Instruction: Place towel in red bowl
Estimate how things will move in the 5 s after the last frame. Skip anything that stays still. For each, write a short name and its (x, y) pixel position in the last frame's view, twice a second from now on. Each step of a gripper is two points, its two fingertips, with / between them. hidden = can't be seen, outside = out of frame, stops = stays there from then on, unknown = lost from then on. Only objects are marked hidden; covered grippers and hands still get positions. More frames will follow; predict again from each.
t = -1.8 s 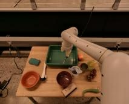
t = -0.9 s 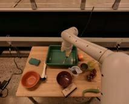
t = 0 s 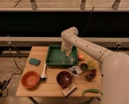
grey-blue towel: (75, 70) (75, 70) (75, 70) (75, 70) (75, 70) (75, 70) (75, 70) (75, 70) (75, 70) (75, 70) (72, 67)
robot's right gripper: (67, 58)/(61, 52) (67, 58)/(61, 52) (68, 58)/(62, 52) (71, 62)/(64, 56) (75, 68)/(68, 61) (77, 70)/(70, 63) (80, 73)/(72, 65) (79, 74)/(72, 67) (79, 73)/(72, 67) (77, 72)/(73, 68) (75, 69)/(75, 68)

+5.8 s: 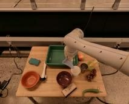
grey-blue towel: (68, 63) (58, 62) (53, 62) (52, 62) (46, 65) (37, 68) (29, 72) (24, 74) (26, 77) (27, 78) (29, 78)
robot's right gripper: (68, 60)/(67, 59) (58, 58)/(57, 58) (55, 59)/(54, 59) (54, 60)/(53, 59) (47, 62)/(46, 61) (37, 66)/(36, 65) (29, 69)/(28, 69) (25, 71)/(23, 70) (26, 74)/(25, 74) (33, 77)/(23, 76) (37, 77)/(22, 76)

